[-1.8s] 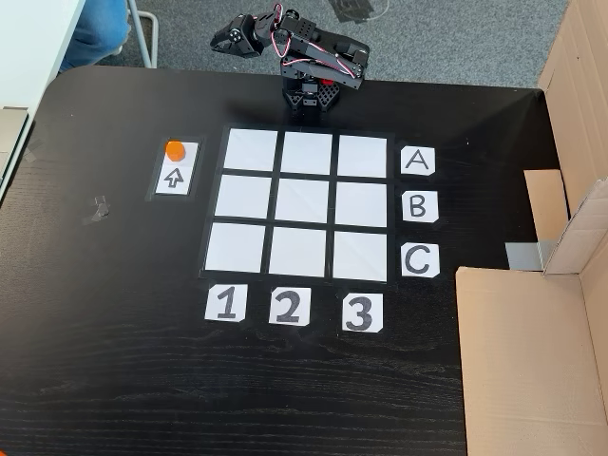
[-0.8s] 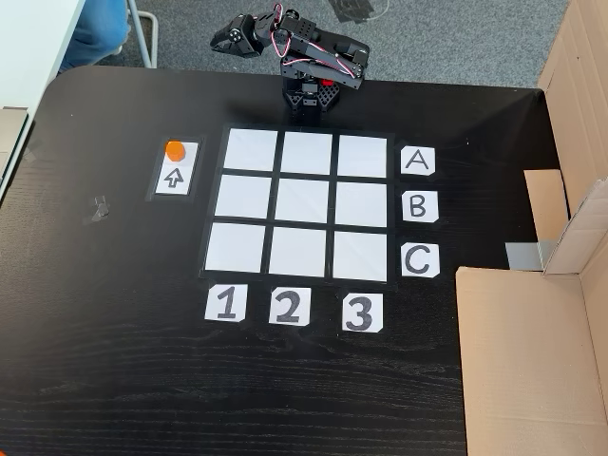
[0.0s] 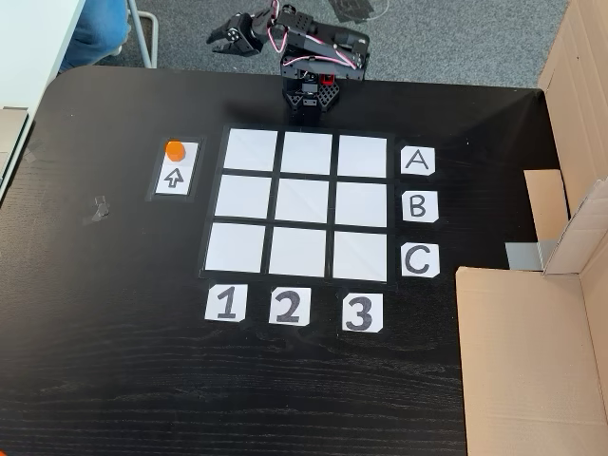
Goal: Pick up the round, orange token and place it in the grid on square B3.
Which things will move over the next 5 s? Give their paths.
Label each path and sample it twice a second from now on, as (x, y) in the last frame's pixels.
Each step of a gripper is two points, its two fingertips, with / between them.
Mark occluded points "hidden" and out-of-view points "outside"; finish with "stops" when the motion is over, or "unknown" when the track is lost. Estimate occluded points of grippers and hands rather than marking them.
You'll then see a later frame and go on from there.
round orange token: (175, 151) (175, 151) (175, 151) (175, 151) (175, 151) (175, 151) (175, 151) (175, 151) (171, 148) (174, 143) (210, 135)
gripper: (212, 48)/(210, 44) (197, 45)/(182, 36) (196, 52)/(154, 51) (176, 68)/(128, 76) (174, 96)/(130, 115) (179, 121)/(141, 148) (184, 132)/(143, 160) (183, 143)/(141, 169) (179, 151)/(170, 156) (169, 139)/(160, 143) (179, 122)/(171, 126)

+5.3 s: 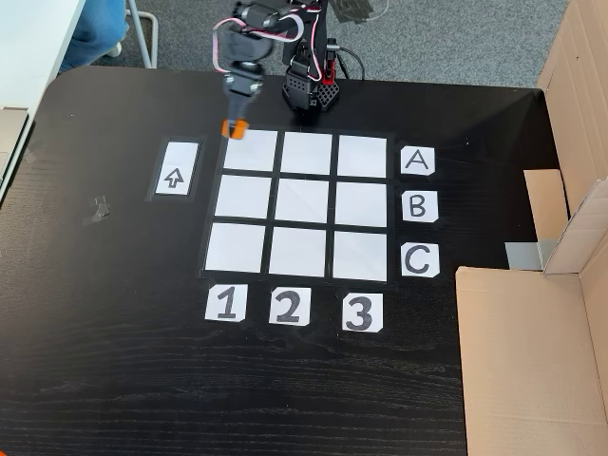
round orange token: (235, 129) (330, 141) (359, 172) (355, 189) (358, 193) stops
gripper: (232, 132)/(230, 137) (325, 144)/(328, 148) (355, 171)/(359, 179) (353, 186)/(355, 195) (355, 189)/(357, 198) (357, 192)/(359, 201) (355, 178)/(364, 226) (321, 157)/(323, 192) (234, 109)/(222, 101) (198, 54)/(198, 54) (212, 46)/(212, 46)

